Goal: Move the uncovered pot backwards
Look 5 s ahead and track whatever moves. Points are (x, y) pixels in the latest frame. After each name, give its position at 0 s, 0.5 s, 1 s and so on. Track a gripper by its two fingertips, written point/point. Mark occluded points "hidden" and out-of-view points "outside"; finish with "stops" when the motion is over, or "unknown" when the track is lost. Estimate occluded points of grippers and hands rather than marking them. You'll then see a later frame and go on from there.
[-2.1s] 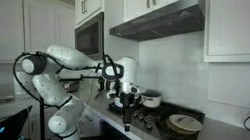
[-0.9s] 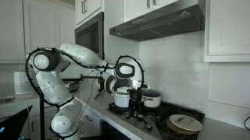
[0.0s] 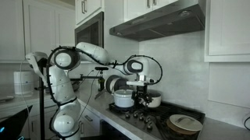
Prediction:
gripper: (146, 109)/(136, 106) (144, 105)/(134, 102) (144, 104)/(133, 102) (149, 105)/(138, 103) (154, 104)/(144, 103) (155, 103)/(145, 101) (154, 102)/(145, 100) (152, 101)/(143, 99) (151, 101)/(142, 100) (149, 101)/(145, 100) (149, 101)/(145, 101)

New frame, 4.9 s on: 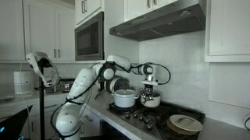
gripper: (149, 101)/(146, 101) (148, 101)/(145, 101) (148, 100)/(144, 99) (147, 100)/(143, 99) (149, 100)/(140, 98) (149, 103)/(140, 101) (150, 104)/(141, 101) (150, 103)/(142, 101) (148, 103)/(144, 102) (146, 103)/(146, 103) (146, 104)/(146, 104)

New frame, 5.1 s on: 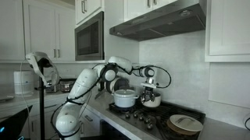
gripper: (146, 104)/(146, 104) (147, 105)/(147, 105) (146, 105)/(146, 105) (144, 106)/(144, 106) (142, 107)/(142, 107) (142, 108)/(141, 108) (144, 106)/(139, 104) (145, 103)/(136, 100) (145, 104)/(138, 102) (145, 104)/(142, 103) (145, 104)/(142, 103)

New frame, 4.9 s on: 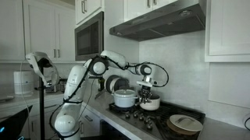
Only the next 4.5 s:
gripper: (145, 104)/(142, 103) (145, 104)/(142, 103) (144, 104)/(142, 103) (144, 105)/(141, 103) (144, 104)/(141, 103) (144, 104)/(141, 103) (143, 105)/(140, 104) (142, 105)/(140, 104) (143, 105)/(139, 103) (146, 103)/(137, 100)

